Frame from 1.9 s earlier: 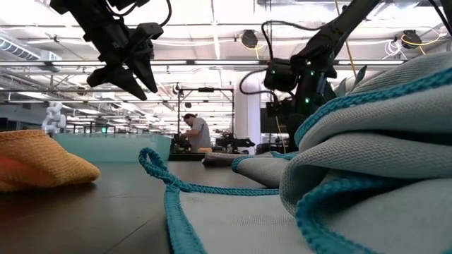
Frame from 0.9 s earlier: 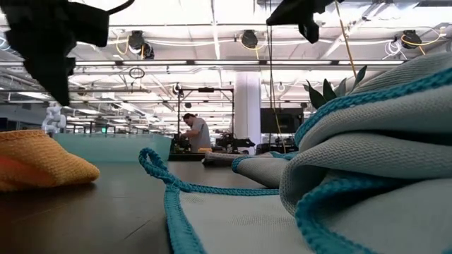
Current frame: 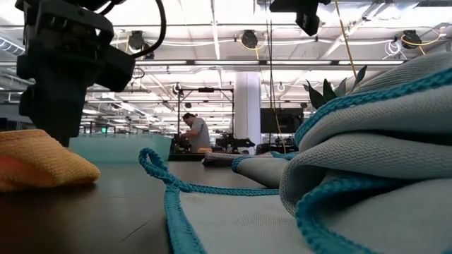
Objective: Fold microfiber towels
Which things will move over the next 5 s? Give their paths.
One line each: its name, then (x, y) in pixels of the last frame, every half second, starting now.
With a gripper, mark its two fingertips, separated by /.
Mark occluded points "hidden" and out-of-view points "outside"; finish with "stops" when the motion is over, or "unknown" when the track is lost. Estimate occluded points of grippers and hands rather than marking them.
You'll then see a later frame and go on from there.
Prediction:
orange microfiber towel: (34, 161) (34, 161) (38, 160) (46, 158) (46, 158) (94, 151) (154, 143) (192, 139) stops
robot's left gripper: (61, 153)/(70, 137) (43, 155)/(52, 142) (79, 142)/(80, 142) (101, 141)/(102, 141) (77, 149)/(81, 141) (73, 153)/(79, 144) (182, 99)/(182, 99) (204, 77)/(204, 77) (197, 86)/(197, 86) stops
robot's right gripper: (271, 9)/(271, 9) (272, 7)/(272, 7) outside outside outside outside outside (278, 35)/(278, 35) (241, 92)/(241, 95) (201, 127)/(204, 133) (189, 151)/(194, 155)

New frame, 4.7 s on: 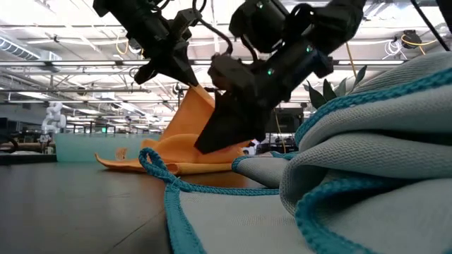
orange microfiber towel: (194, 140) (194, 140) (192, 140) (190, 141) (184, 141) (179, 141) (186, 135) (197, 127) (208, 116) (230, 108) (215, 100)
robot's left gripper: (197, 85)/(197, 85) (196, 86)/(196, 86) (197, 85)/(197, 85) (198, 84)/(198, 84) (198, 84)/(198, 83) (198, 83)/(198, 83) (198, 84)/(198, 84) (194, 73)/(194, 73) (167, 36)/(167, 36) (161, 31)/(161, 31) outside
robot's right gripper: (199, 148)/(203, 152) (194, 156)/(199, 159) (200, 162)/(205, 164) (193, 162)/(198, 165) (196, 164)/(201, 168) (193, 187)/(193, 187) (226, 104)/(226, 104) (302, 58)/(302, 58) (318, 68)/(318, 68) (301, 27)/(301, 27) outside

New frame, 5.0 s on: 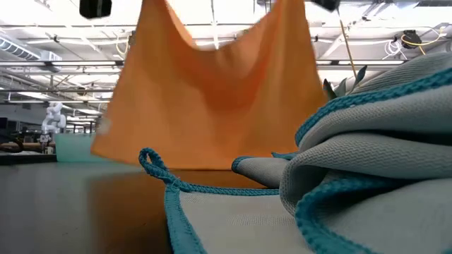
orange microfiber towel: (215, 100) (194, 76) (198, 116) (203, 154) (204, 162) stops
robot's left gripper: outside outside (100, 56)/(100, 56) (105, 89)/(110, 86) (142, 103)/(148, 100) (155, 132)/(152, 135) (164, 149)/(159, 153) (171, 148)/(166, 153) (171, 157)/(166, 161) (179, 152)/(175, 157) (171, 160)/(170, 160)
robot's right gripper: outside outside (313, 71)/(313, 71) (308, 97)/(308, 98) (294, 78)/(296, 83) (287, 22)/(288, 30) (286, 21)/(287, 29) (284, 18)/(285, 27) stops

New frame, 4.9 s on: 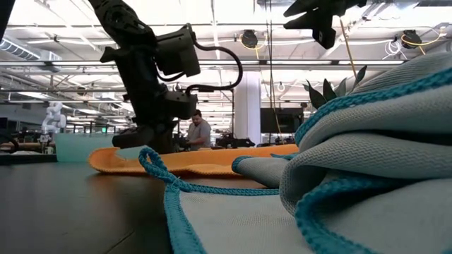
orange microfiber towel: (204, 162) (203, 159) (206, 161) (209, 163) (210, 164) (210, 164) (210, 164) (202, 164) (181, 166) (164, 168) (164, 168)
gray towel with teal trim: (350, 173) (350, 173) (350, 173) (350, 173) (350, 173) (361, 178) (379, 186) (391, 190) stops
robot's left gripper: (171, 161)/(171, 161) (180, 138)/(180, 138) (166, 146)/(167, 148) (166, 101)/(170, 102) (170, 77)/(174, 76) (171, 76)/(174, 75) (177, 100)/(178, 101) (160, 162)/(158, 168) (88, 173)/(83, 177) (119, 126)/(121, 129) (125, 126)/(126, 131)
robot's right gripper: (284, 17)/(284, 26) (283, 16)/(284, 25) (281, 9)/(282, 18) (301, 23)/(301, 29) (345, 122)/(345, 123) (355, 193)/(355, 193) (365, 57)/(365, 57) outside outside (318, 83)/(318, 83) (273, 124)/(273, 124)

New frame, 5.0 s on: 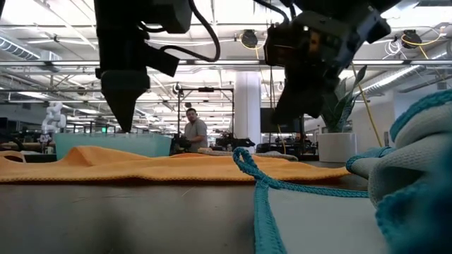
robot's left gripper: (125, 126)/(126, 131) (81, 135)/(75, 144) (95, 127)/(86, 137) (94, 148)/(83, 154) (85, 143)/(70, 151) (92, 145)/(76, 154) (90, 159)/(73, 168) (97, 160)/(82, 169) (99, 152)/(85, 160) (102, 152)/(88, 160) (96, 159)/(81, 168)
robot's right gripper: (273, 124)/(273, 124) (274, 120)/(274, 120) (274, 125)/(274, 125) (256, 101)/(256, 101) (260, 62)/(260, 62) (264, 69)/(264, 69) (262, 68)/(262, 68) stops

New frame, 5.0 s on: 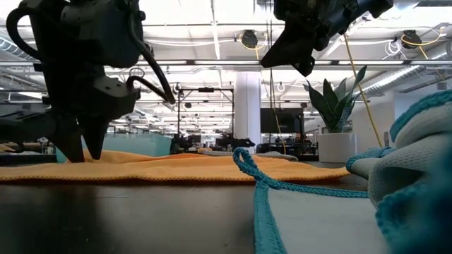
orange microfiber towel: (164, 169) (164, 169) (160, 167) (155, 166) (153, 168) (154, 168) (156, 169) (161, 169) (166, 169) (167, 169) (162, 169)
robot's left gripper: (96, 159)/(81, 168) (91, 162)/(85, 166) (95, 148)/(95, 148) (115, 135)/(115, 137) (116, 125)/(115, 131) (123, 103)/(128, 104) (137, 94)/(143, 93) (138, 93)/(144, 93) (139, 101)/(144, 101) stops
robot's right gripper: (263, 65)/(263, 65) (263, 64)/(263, 64) (263, 64)/(263, 64) (259, 55)/(259, 55) (290, 79)/(290, 79) (317, 130)/(317, 130) (307, 177)/(307, 177) (292, 135)/(292, 135) (272, 139)/(272, 139) (271, 167)/(271, 167) (263, 140)/(263, 140)

